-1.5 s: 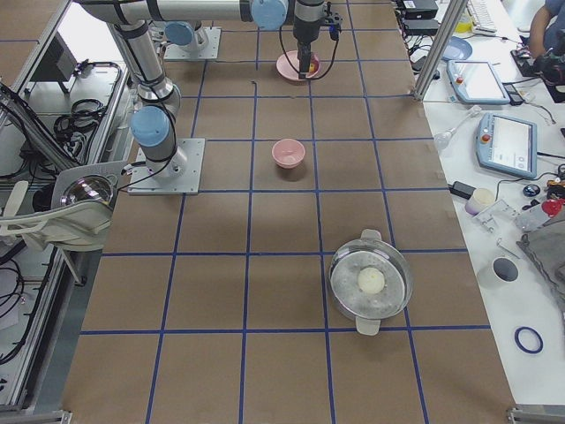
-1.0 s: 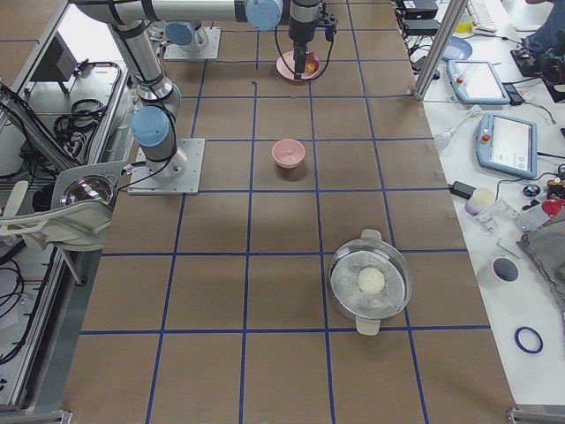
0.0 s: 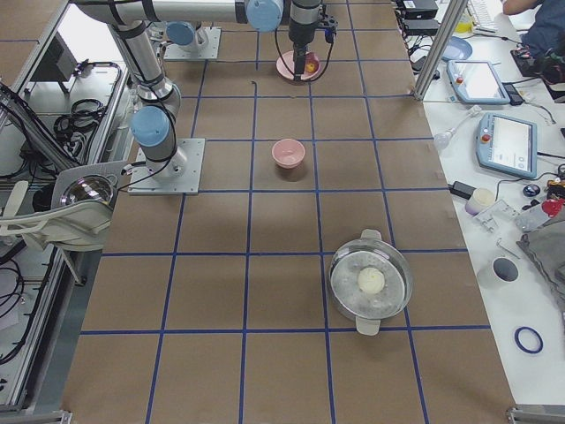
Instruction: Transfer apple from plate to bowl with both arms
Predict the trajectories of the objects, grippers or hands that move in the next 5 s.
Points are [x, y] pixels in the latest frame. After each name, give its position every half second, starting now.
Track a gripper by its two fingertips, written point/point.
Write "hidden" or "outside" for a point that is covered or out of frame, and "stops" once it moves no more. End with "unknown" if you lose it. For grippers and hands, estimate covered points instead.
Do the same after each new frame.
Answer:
right gripper: [298, 80]/[298, 75] [300, 82]/[300, 77] [302, 85]/[303, 80] [307, 111]/[310, 105] [303, 141]/[307, 136] [299, 157]/[304, 151] [296, 161]/[300, 155] [294, 164]/[296, 158] [291, 155]/[293, 149] [288, 134]/[290, 128] [287, 127]/[289, 121]
left gripper: outside outside outside outside outside outside outside [317, 50]/[317, 42] [316, 55]/[316, 46] [313, 64]/[313, 55] [313, 67]/[313, 58]

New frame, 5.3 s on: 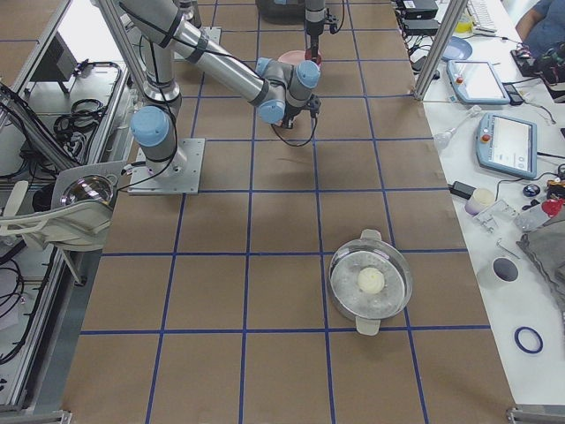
red apple: [311, 63] hidden hidden hidden hidden [288, 103] [286, 106] [284, 109] stops
right gripper: [287, 128]/[290, 121] [297, 131]/[300, 124] [308, 134]/[310, 127] [318, 137]/[321, 130] [318, 142]/[321, 134] [317, 145]/[320, 138] [317, 145]/[321, 138] [318, 144]/[321, 137] [320, 143]/[322, 136] [319, 134]/[321, 128] [314, 120]/[315, 114]
left gripper: [313, 67]/[313, 58] [310, 68]/[310, 59] [306, 69]/[306, 61] [303, 71]/[303, 62] [295, 91]/[295, 82] [288, 107]/[288, 98] [287, 110]/[287, 101] [285, 114]/[285, 105] [283, 117]/[283, 108] [283, 117]/[283, 107] outside

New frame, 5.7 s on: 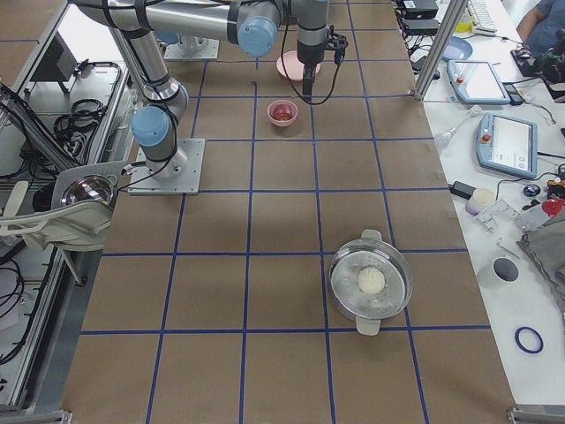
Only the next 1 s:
right gripper: [306, 102]/[307, 95] [297, 86]/[298, 81] [293, 80]/[294, 75]

